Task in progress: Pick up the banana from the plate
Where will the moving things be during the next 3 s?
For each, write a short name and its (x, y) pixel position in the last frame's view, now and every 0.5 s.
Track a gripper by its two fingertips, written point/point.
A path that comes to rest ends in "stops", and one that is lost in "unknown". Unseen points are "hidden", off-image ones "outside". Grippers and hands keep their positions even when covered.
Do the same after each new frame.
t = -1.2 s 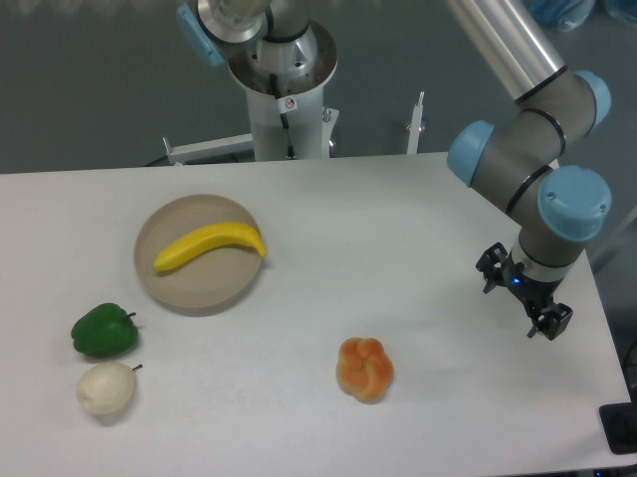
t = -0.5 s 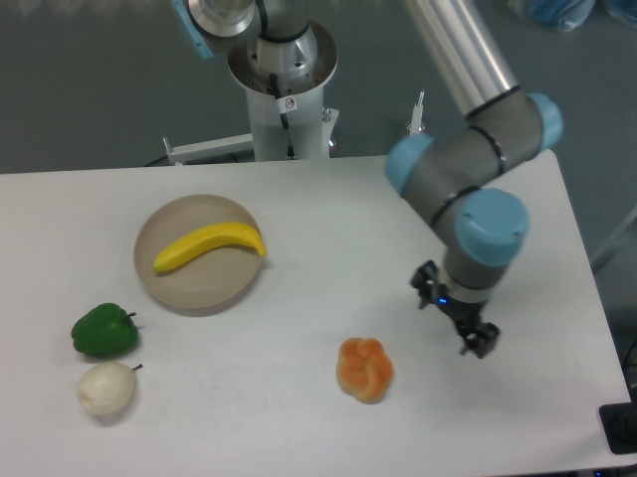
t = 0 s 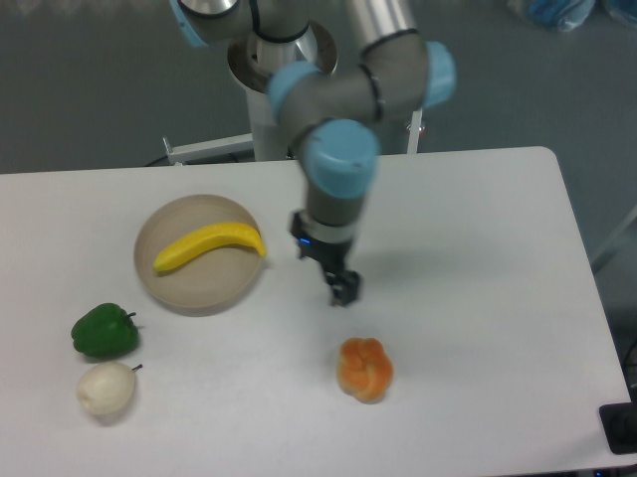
yellow banana: (208, 242) (208, 242) (208, 242) (209, 248) (230, 261) (298, 274) (414, 285)
gripper: (336, 300)/(305, 257) (235, 262)/(216, 218) (219, 255)/(201, 213) (211, 256)/(199, 232) (205, 262)/(202, 258) (290, 276)/(285, 272) (408, 294)/(403, 290)

